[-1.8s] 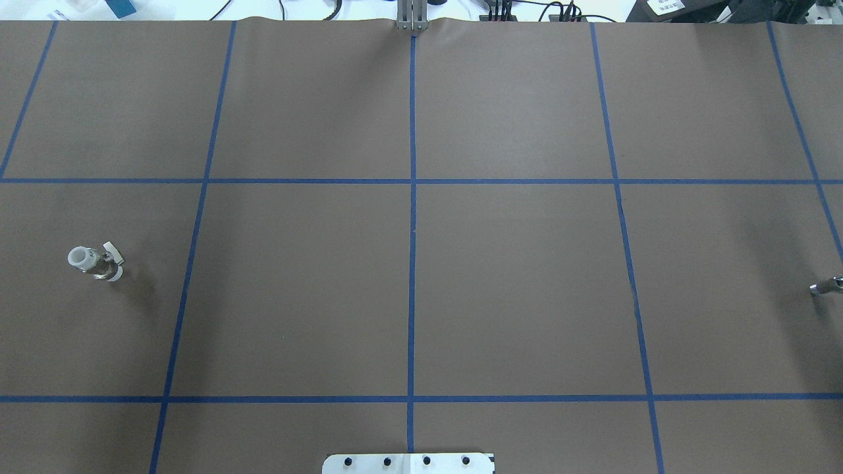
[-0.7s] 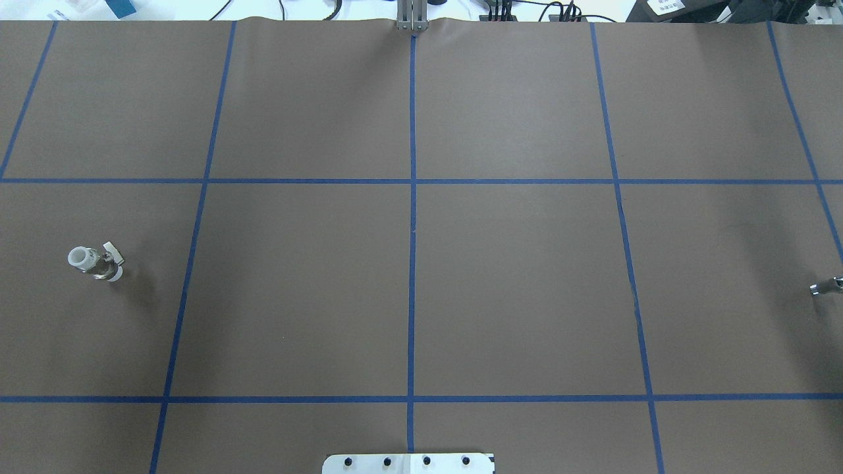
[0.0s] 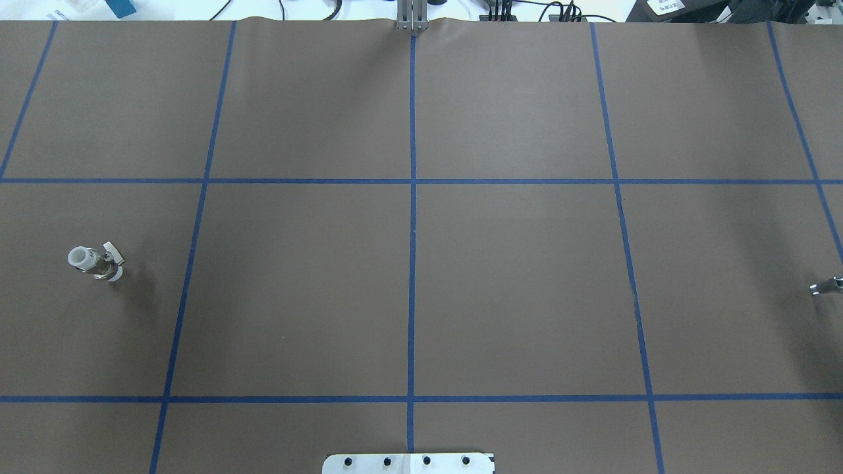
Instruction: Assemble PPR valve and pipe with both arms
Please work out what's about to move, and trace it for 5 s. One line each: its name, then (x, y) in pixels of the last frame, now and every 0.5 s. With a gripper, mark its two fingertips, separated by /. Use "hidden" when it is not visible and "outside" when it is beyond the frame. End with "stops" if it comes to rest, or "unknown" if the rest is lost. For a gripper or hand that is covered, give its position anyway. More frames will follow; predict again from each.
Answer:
white PPR valve with handle: (97, 263) (97, 263) (97, 263) (97, 263) (97, 263) (98, 264) (103, 263) (172, 238) (266, 221) (378, 218) (412, 220)
robot's left gripper: outside outside/(19, 178) (40, 217)/(90, 226) (66, 245)/(115, 255) (67, 252)/(115, 262) (72, 255)/(111, 264) (81, 262)/(104, 267) (122, 238)/(147, 242) (249, 217)/(275, 217) (377, 217)/(401, 213) (404, 222)/(427, 218)

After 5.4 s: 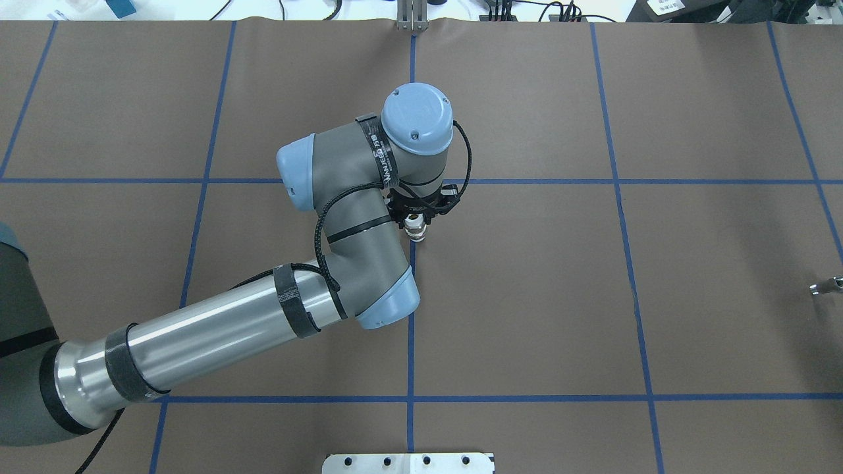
robot's left gripper: (404, 223)/(427, 220) (396, 223)/(432, 218) (390, 220)/(440, 215) (384, 207)/(436, 205) (246, 166)/(303, 176) (8, 115)/(65, 143) outside outside stops
robot's right gripper: outside outside outside outside outside outside outside outside (829, 267)/outside (822, 289)/outside (827, 292)/outside

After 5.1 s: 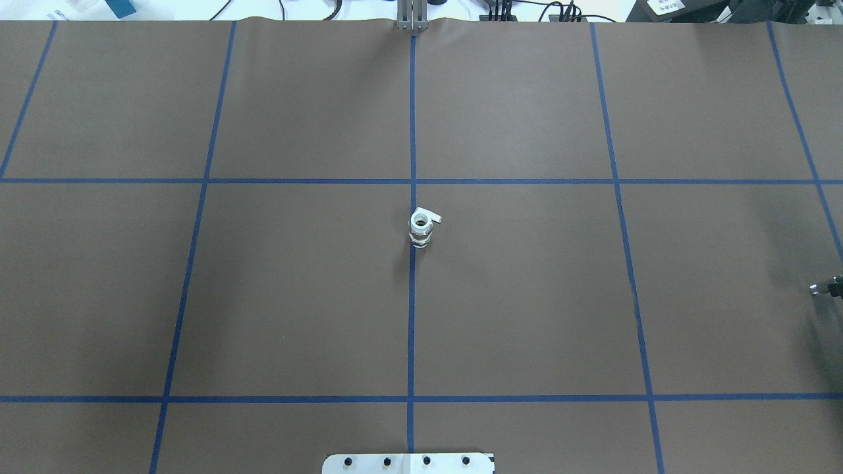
small metal pipe fitting: (827, 286) (827, 286) (827, 286) (819, 282) (787, 261) (741, 226) (687, 189) (552, 177) (498, 189) (450, 203) (420, 215)
robot's right gripper: (825, 291)/outside (821, 291)/outside (823, 289)/outside (821, 286)/(835, 282) (788, 264)/(801, 260) (751, 231)/(766, 228) (681, 186)/(698, 184) (542, 173)/(560, 175) (440, 178)/(458, 182) (407, 200)/(424, 206) (414, 210)/(430, 216)

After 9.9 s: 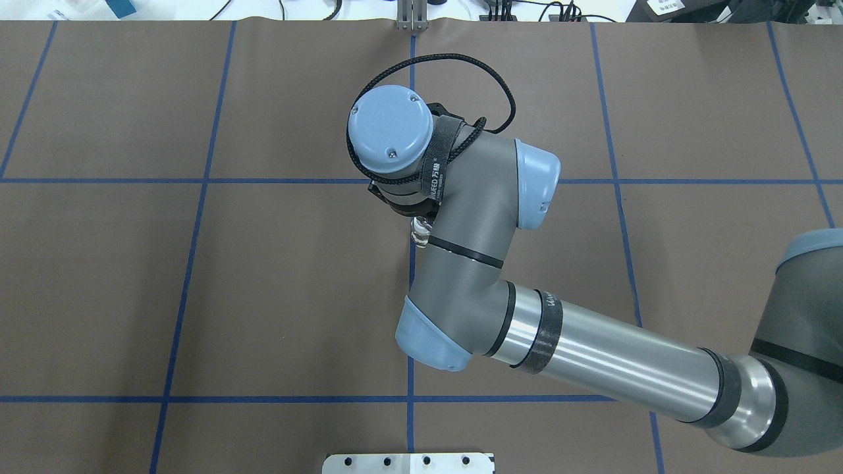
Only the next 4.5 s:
robot's right gripper: (410, 212)/(427, 218) (394, 205)/(445, 220) (407, 166)/(461, 180) (500, 72)/(558, 81) (667, 56)/(724, 52) (799, 115)/outside outside outside outside outside

